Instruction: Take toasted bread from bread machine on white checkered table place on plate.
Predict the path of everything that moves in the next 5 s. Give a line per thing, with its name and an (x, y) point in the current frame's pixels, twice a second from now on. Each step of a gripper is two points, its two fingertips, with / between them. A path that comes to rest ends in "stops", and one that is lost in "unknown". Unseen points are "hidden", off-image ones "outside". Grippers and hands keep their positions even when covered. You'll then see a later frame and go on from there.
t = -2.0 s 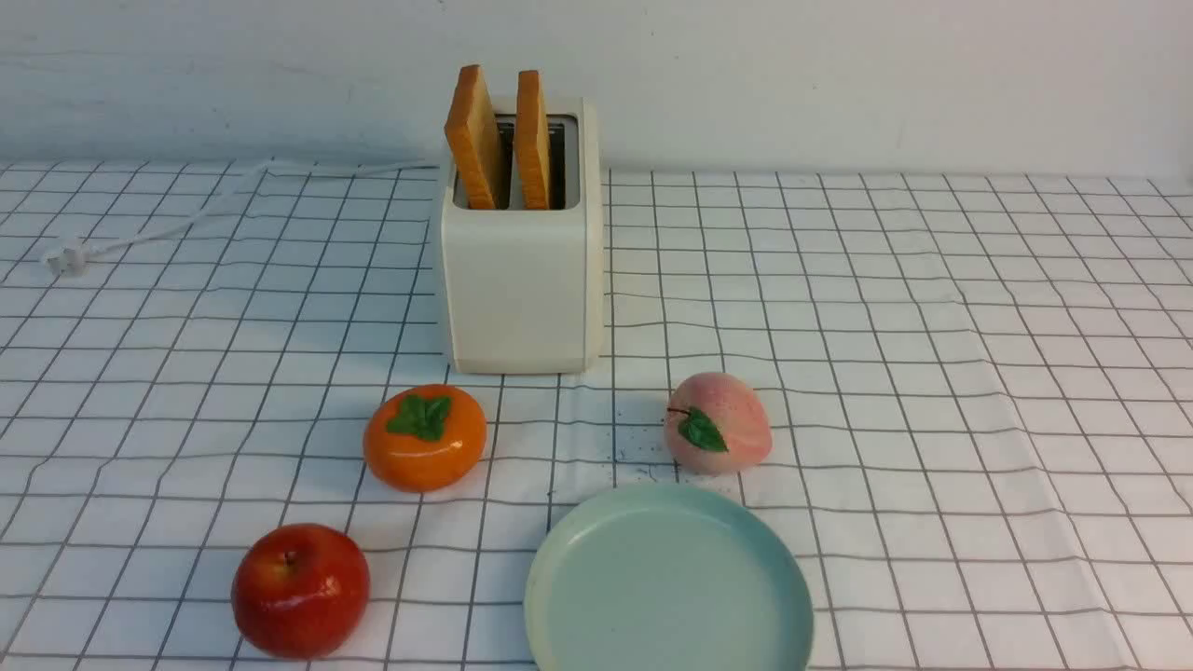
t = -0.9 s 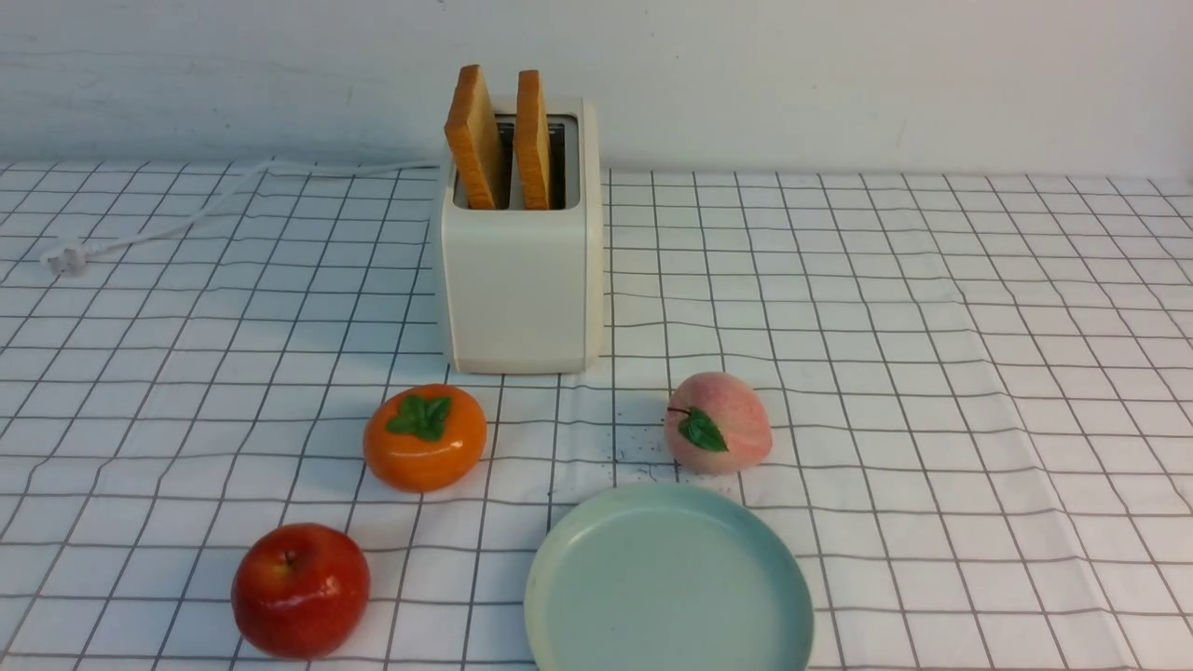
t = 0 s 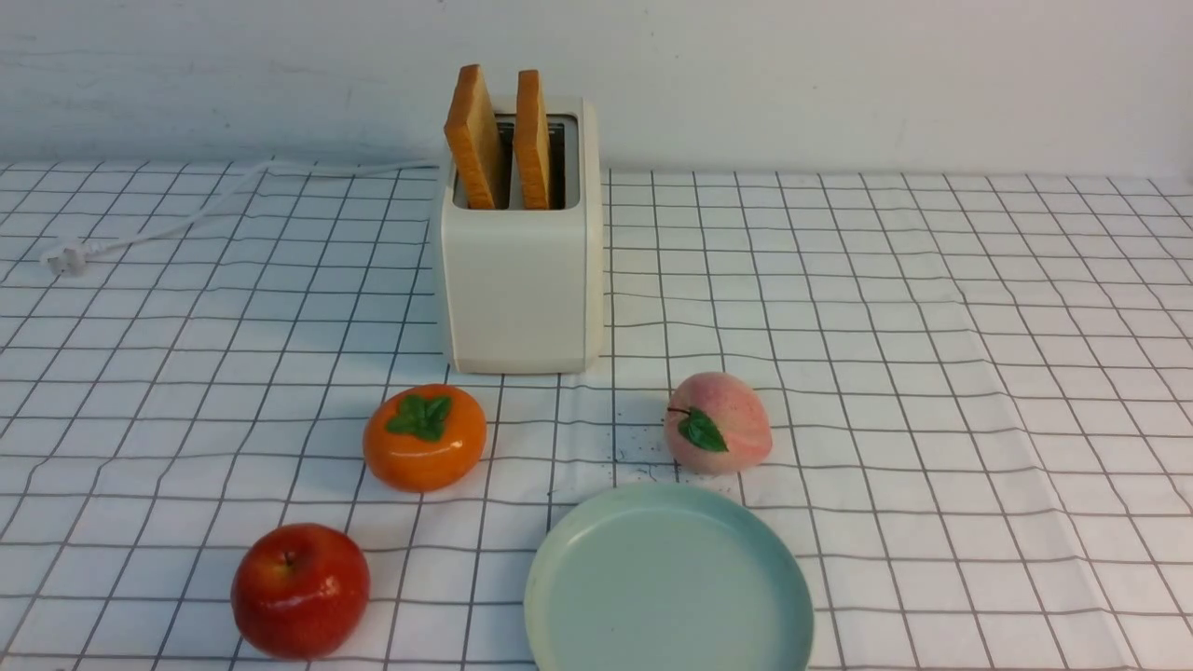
toasted bread slice: (475, 142) (475, 142) (475, 142) (475, 142) (475, 142) (475, 142) (476, 142) (478, 141) (480, 134) (483, 101) (512, 58)
robot's left gripper: outside outside outside (39, 271)/(39, 271) (319, 132)/(319, 132) (439, 132)/(489, 130) (429, 118)/(496, 110) (447, 123)/(485, 119) (460, 119)/(468, 118) (443, 46)/(451, 44) outside

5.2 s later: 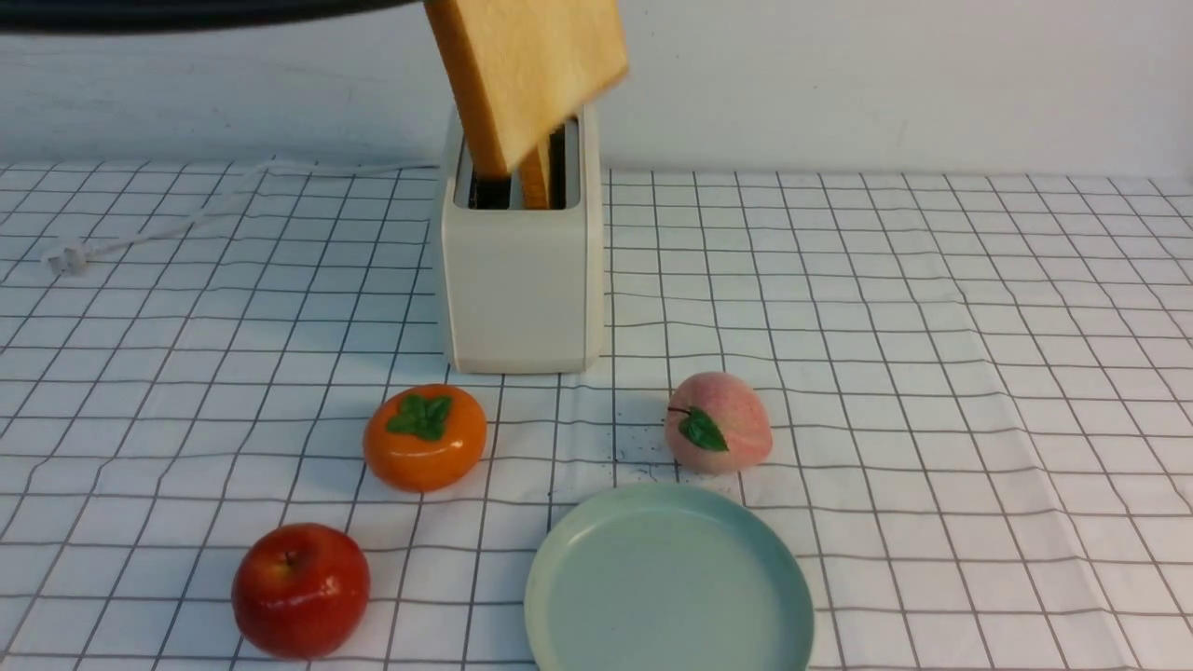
toasted bread slice: (524, 41) (627, 410) (706, 583) (691, 594) (675, 604) (660, 619) stops
toasted bread slice: (533, 144) (533, 144) (533, 144) (533, 144) (533, 144) (533, 144) (533, 144) (533, 144) (533, 144) (538, 139) (591, 125)
robot's left gripper: outside (579, 418)/(586, 415) (657, 501)/(665, 501) (642, 530)/(650, 530) (589, 513)/(669, 515) (523, 257)/(560, 265) (204, 220)/(204, 220) outside outside outside outside
robot's right gripper: outside outside outside outside outside outside (953, 388)/(955, 387) (586, 187)/(606, 184) (472, 122)/(544, 110) (526, 119)/(554, 113) (530, 13)/(546, 12)

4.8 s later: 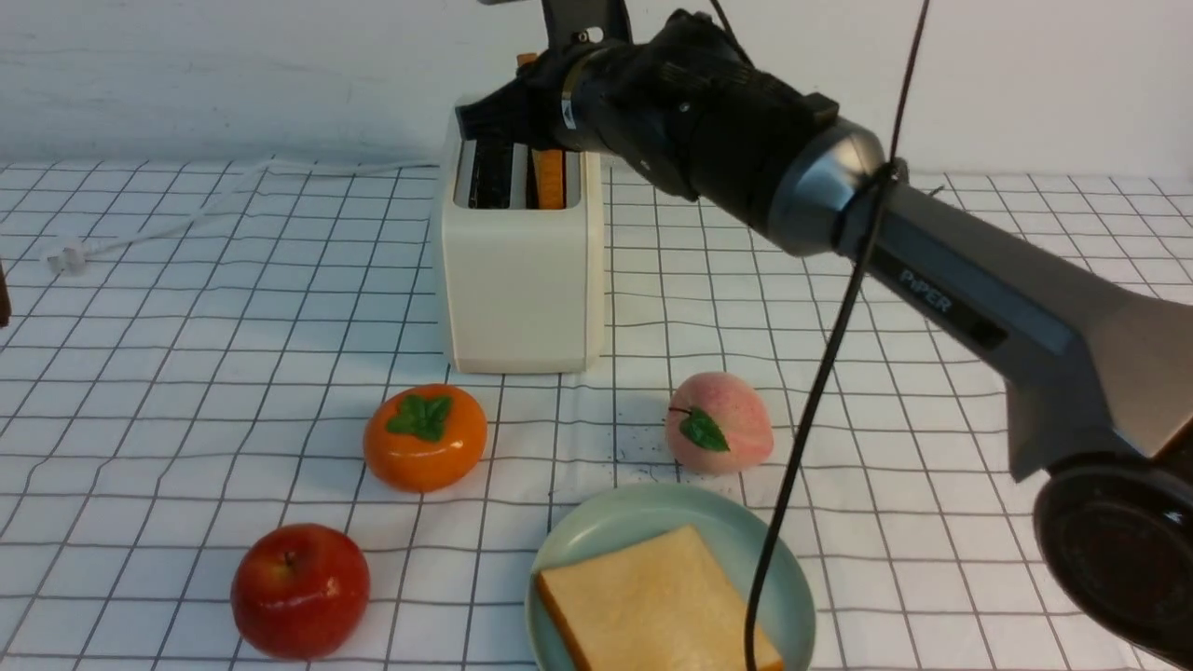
toasted bread slice: (542, 134) (686, 106) (718, 363) (666, 567) (635, 567) (667, 588) stops
robot's left gripper: outside (17, 350)/(17, 350) (238, 616)/(238, 616) (251, 588)/(251, 588) (251, 613)/(251, 613) (251, 607)/(251, 607) (216, 443)/(216, 443) (77, 564)/(77, 564) (137, 627)/(137, 627) (154, 658)/(154, 658) (155, 659)/(155, 659)
robot's right gripper: (530, 94)/(545, 91) outside (922, 341)/(939, 336) (650, 490)/(661, 488) (662, 476)/(674, 478) (727, 522)/(782, 521) (978, 468)/(988, 467) outside outside outside outside

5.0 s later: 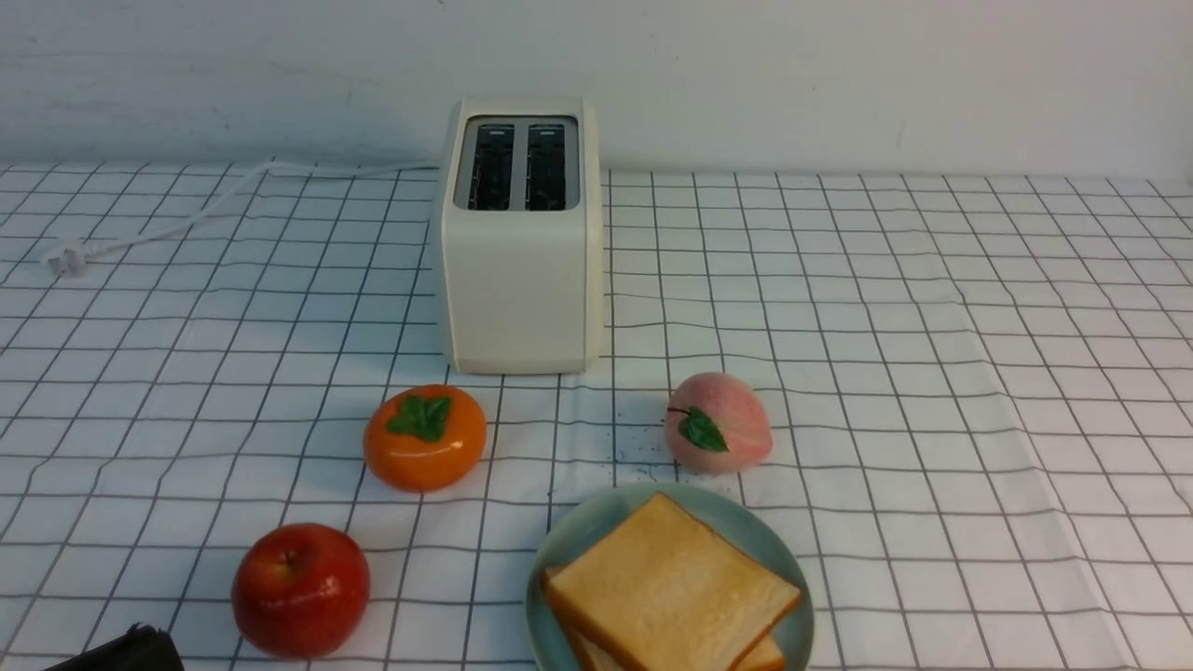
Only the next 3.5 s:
robot's left gripper: (155, 659)/(155, 659) (154, 659)/(156, 660) (154, 658)/(157, 660) (79, 605)/(79, 605) outside stops

